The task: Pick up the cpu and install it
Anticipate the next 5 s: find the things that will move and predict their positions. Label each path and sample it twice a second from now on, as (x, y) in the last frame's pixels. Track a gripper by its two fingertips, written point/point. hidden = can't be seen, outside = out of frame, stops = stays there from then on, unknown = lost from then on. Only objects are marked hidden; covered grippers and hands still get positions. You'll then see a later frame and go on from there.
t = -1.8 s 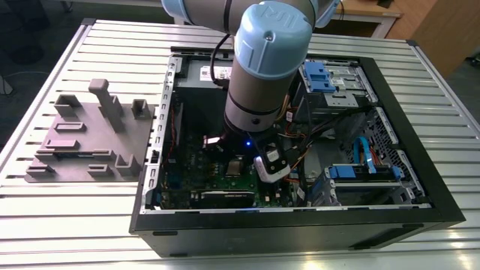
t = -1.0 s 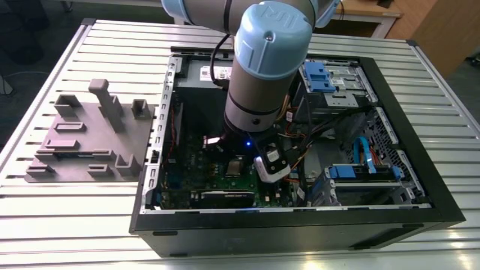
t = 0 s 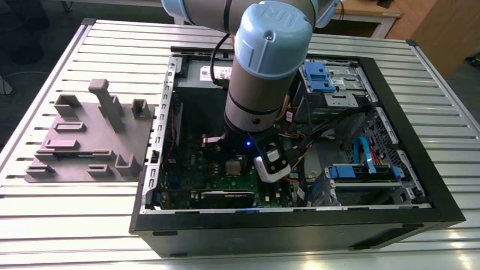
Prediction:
gripper: (246, 170)/(225, 170) (247, 169)/(225, 168) (245, 167)/(227, 167) (239, 167)/(233, 167) (236, 167)/(236, 167) (236, 167)/(236, 167) (236, 167)/(236, 167) (236, 167)/(236, 167) (237, 163)/(236, 163) (237, 157)/(237, 157) (238, 153)/(238, 153)

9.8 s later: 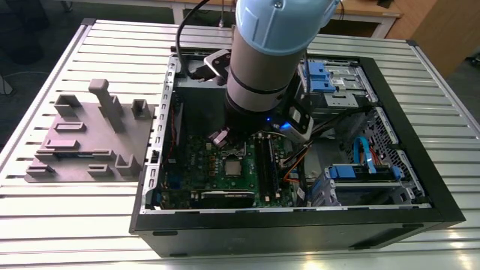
gripper: (239, 147)/(239, 148) (239, 147)/(238, 147) (244, 147)/(243, 147) (248, 147)/(248, 147) (249, 144)/(249, 145) (255, 145)/(255, 145) (259, 138)/(259, 138) (259, 138)/(259, 138) (258, 134)/(258, 135) stops

